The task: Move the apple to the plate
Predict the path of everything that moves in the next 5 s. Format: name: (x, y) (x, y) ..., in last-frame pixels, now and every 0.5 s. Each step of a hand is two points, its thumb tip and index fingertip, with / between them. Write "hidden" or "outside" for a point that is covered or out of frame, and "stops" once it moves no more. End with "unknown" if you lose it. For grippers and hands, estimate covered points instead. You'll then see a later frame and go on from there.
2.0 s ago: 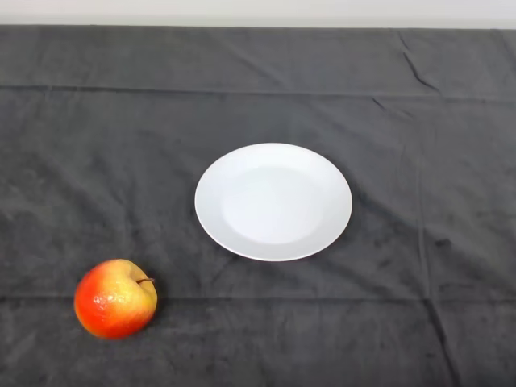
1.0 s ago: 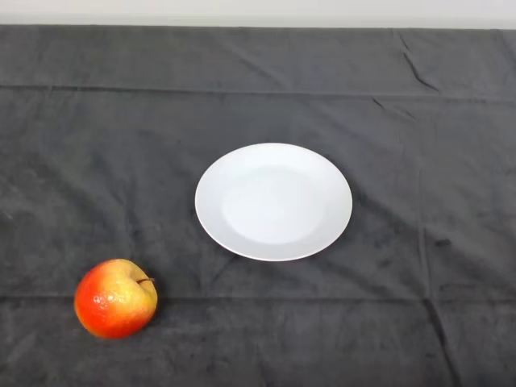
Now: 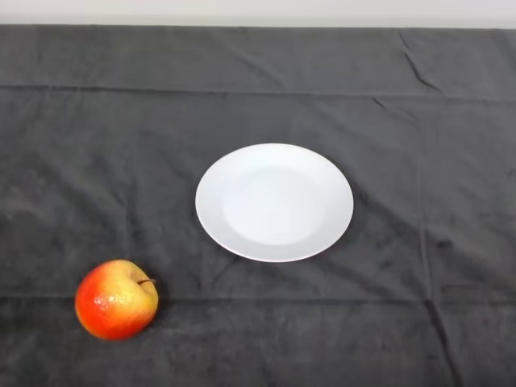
red and yellow apple: (116, 299) (116, 299) (116, 299) (116, 299) (116, 299) (118, 290) (114, 278) (119, 239) (134, 217) (176, 186) (214, 185)
black robot hand: outside (55, 343)/(0, 234) (106, 355)/(0, 202) (140, 364)/(40, 190) (156, 356)/(69, 190) (160, 326)/(122, 222) (153, 310)/(132, 227) (156, 278)/(139, 187) (169, 254)/(152, 165) (212, 225)/(198, 134) (247, 222)/(237, 134)

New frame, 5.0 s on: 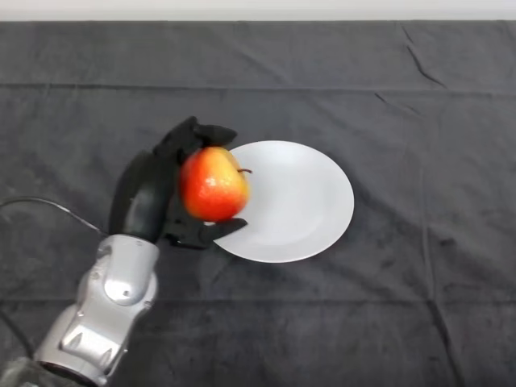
red and yellow apple: (214, 185) (256, 186) (262, 199) (259, 193) stops
black robot hand: (247, 222)/(237, 134) (285, 225)/(282, 142) (289, 238)/(292, 158) (291, 242)/(275, 119) (285, 248)/(257, 94) (285, 231)/(256, 44) (238, 204)/(177, 3) (157, 184)/(50, 0) (69, 170)/(0, 0) outside outside

